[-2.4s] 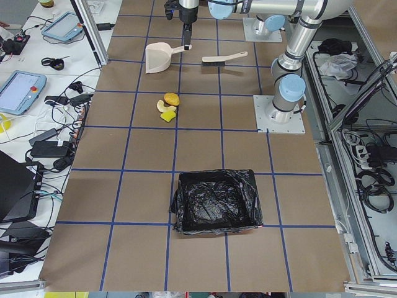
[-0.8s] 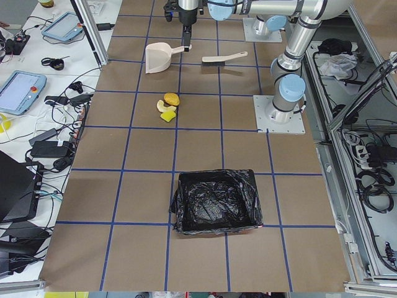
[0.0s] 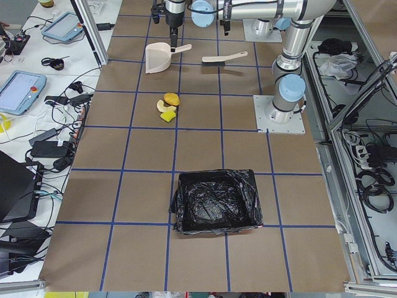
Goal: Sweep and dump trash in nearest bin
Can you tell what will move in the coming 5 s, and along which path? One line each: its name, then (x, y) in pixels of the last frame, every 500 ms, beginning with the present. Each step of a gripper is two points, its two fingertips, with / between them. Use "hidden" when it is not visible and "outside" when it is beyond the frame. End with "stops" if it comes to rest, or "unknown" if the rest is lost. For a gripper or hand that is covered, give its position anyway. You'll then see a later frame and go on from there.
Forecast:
beige dustpan: (161, 57) (161, 57) (161, 57) (161, 57) (161, 57) (161, 57) (160, 55) (158, 51) (156, 47) (144, 61) (131, 75)
beige hand brush: (221, 60) (221, 60) (221, 60) (221, 60) (221, 60) (221, 60) (221, 60) (220, 61) (220, 62) (217, 58) (213, 55)
robot's left gripper: (173, 52)/(173, 39) (172, 40)/(172, 29) (177, 41)/(176, 30) (175, 48)/(175, 37) (180, 52)/(181, 43) (183, 53)/(183, 44) (184, 53)/(185, 46) (186, 51)/(186, 48) (182, 47)/(182, 43) (161, 52)/(163, 48) (152, 78)/(155, 74)
robot's right gripper: (225, 35)/(222, 26) (237, 51)/(233, 42) (241, 56)/(236, 47) (242, 61)/(237, 51) (242, 61)/(237, 51) (242, 61)/(238, 51) (241, 61)/(238, 52) (240, 59)/(239, 56) (240, 59)/(239, 56) (238, 58)/(237, 55) (234, 54)/(233, 51)

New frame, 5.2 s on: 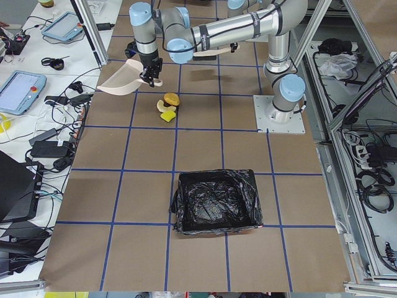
beige dustpan: (127, 79) (145, 114) (159, 127) (169, 135) stops
beige hand brush: (212, 53) (204, 47) (195, 55) (188, 67) (185, 82) (185, 88) (185, 88) (184, 93) (184, 101) stops
robot's left gripper: (153, 88)/(157, 84) (165, 126)/(171, 122) (169, 151)/(177, 149) (166, 159)/(174, 158) (165, 161)/(172, 161) stops
robot's right gripper: (231, 52)/(230, 49) (223, 45)/(222, 42) (214, 50)/(214, 47) (208, 70)/(208, 67) (203, 89)/(204, 85) (203, 92)/(205, 89) (199, 97)/(202, 93) (198, 101)/(201, 97) (202, 105)/(203, 102) (205, 106)/(204, 103) (205, 102)/(202, 100)

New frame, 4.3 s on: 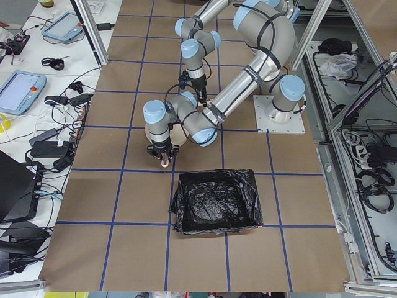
beige dustpan: (166, 137) (166, 137) (166, 137) (165, 134) (164, 130) (163, 130) (163, 132) (182, 151) (203, 173) (224, 194) (234, 208)
beige hand brush: (184, 106) (186, 103) (188, 101) (184, 99) (179, 98) (180, 91) (181, 83) (188, 74) (197, 65) (205, 57) (206, 58)
orange bread roll: hidden hidden (177, 133) (177, 131) (177, 128) hidden hidden hidden hidden (232, 182) (224, 186)
pale yellow curved slice: hidden hidden hidden hidden hidden hidden (146, 119) (163, 141) (182, 165) (199, 188) (198, 192)
yellow and green sponge: hidden hidden hidden hidden hidden hidden (166, 137) (186, 157) (209, 179) (231, 201) (238, 209)
robot's left gripper: (163, 161)/(170, 160) (163, 161)/(169, 161) (163, 161)/(170, 161) (163, 161)/(169, 161) (162, 155)/(169, 155) (165, 155)/(172, 154) (171, 161)/(179, 160) (198, 185)/(206, 181) (233, 210)/(240, 204) (256, 226)/(264, 220) (271, 240)/(278, 234)
robot's right gripper: (204, 106)/(204, 103) (206, 104)/(203, 102) (206, 98)/(203, 96) (206, 93)/(205, 90) (200, 100)/(201, 97) (198, 101)/(199, 98) (202, 87)/(203, 84) (213, 67)/(213, 63) (221, 58)/(221, 54) (224, 57)/(224, 54) (225, 58)/(225, 55)

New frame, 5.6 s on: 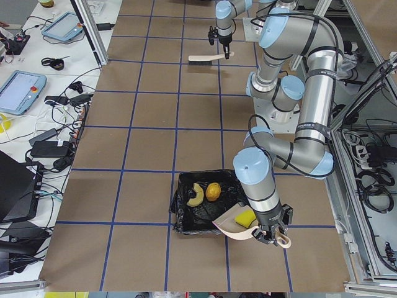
beige dustpan: (244, 223) (241, 218) (238, 213) (234, 207) (224, 200) (209, 194) (194, 187) (179, 179) (156, 149) (139, 121) (132, 96)
orange bread roll: (213, 191) (216, 190) (218, 189) (220, 188) stops
yellow and green sponge: (246, 218) (239, 212) (231, 207) (223, 202) (211, 199) (213, 207) (216, 215) (218, 222) stops
robot's left gripper: (276, 244)/(284, 237) (268, 235)/(276, 228) (260, 228)/(269, 222) (248, 218)/(258, 212) (231, 209)/(242, 204) (228, 206)/(240, 201) (219, 201)/(230, 197) (182, 182)/(193, 180) (164, 152)/(174, 150) (153, 124)/(161, 123) (152, 102)/(157, 99)
robot's right gripper: (226, 58)/(226, 55) (226, 58)/(226, 55) (226, 59)/(226, 56) (226, 59)/(226, 56) (226, 60)/(225, 56) (226, 62)/(225, 53) (225, 62)/(224, 53) (224, 61)/(223, 52) (212, 47)/(211, 36) (202, 26)/(201, 16) (192, 4)/outside

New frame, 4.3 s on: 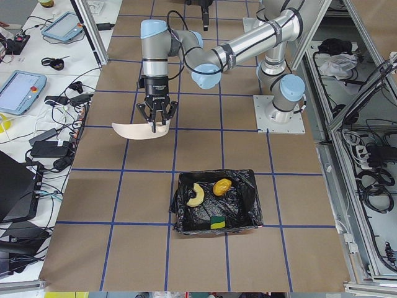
beige dustpan: (142, 130) (135, 105) (129, 81) (149, 67) (153, 60) (155, 57) (157, 57) (159, 57) stops
robot's left gripper: (155, 134)/(164, 133) (152, 110)/(158, 108) (160, 84)/(163, 80) (176, 66)/(178, 62) (181, 57)/(182, 53) (178, 55)/(180, 51) (180, 54)/(181, 51) (183, 54)/(183, 51) (184, 53)/(185, 49) (185, 53)/(186, 49) (185, 52)/(186, 44)
robot's right gripper: (205, 31)/(204, 21) (194, 12)/(193, 3) outside outside stops

